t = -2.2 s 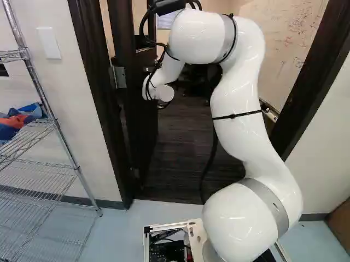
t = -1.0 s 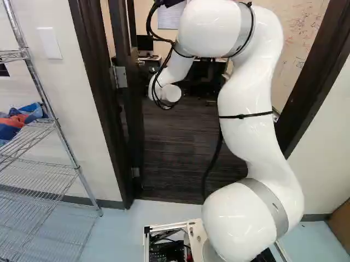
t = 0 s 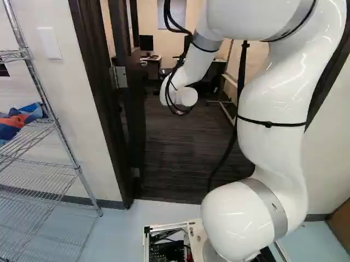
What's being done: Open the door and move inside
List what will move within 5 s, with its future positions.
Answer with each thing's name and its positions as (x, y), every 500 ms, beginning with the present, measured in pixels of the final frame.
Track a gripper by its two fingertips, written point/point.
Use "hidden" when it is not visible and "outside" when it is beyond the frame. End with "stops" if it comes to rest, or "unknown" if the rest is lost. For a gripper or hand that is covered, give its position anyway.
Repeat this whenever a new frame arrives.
dark wooden door with window: (131, 83) (131, 83) (131, 83) (131, 83) (131, 83) (131, 83) (131, 83) (131, 83) (131, 83) (130, 84) (115, 87)
robot's right gripper: (156, 91)/(175, 89) (158, 95)/(177, 91) (162, 98)/(182, 94) (165, 99)/(185, 95) (167, 102)/(188, 98) (173, 108)/(195, 106) (178, 115)/(201, 113) (181, 118)/(205, 117) stops

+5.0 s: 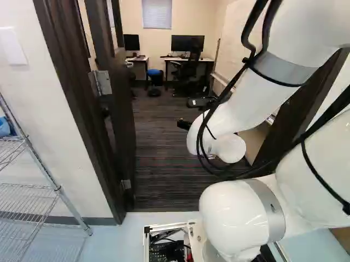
dark wooden door with window: (115, 87) (109, 90) (106, 92) (101, 95) (96, 99) (88, 103) (79, 109) (70, 116) (62, 124) (57, 132) (54, 136)

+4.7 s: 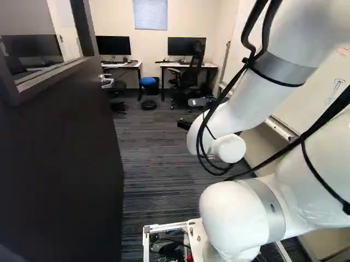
dark wooden door with window: (56, 134) (54, 138) (51, 140) (48, 144) (42, 153) (35, 170) (30, 195) (27, 212) (25, 220) (23, 228) (20, 239)

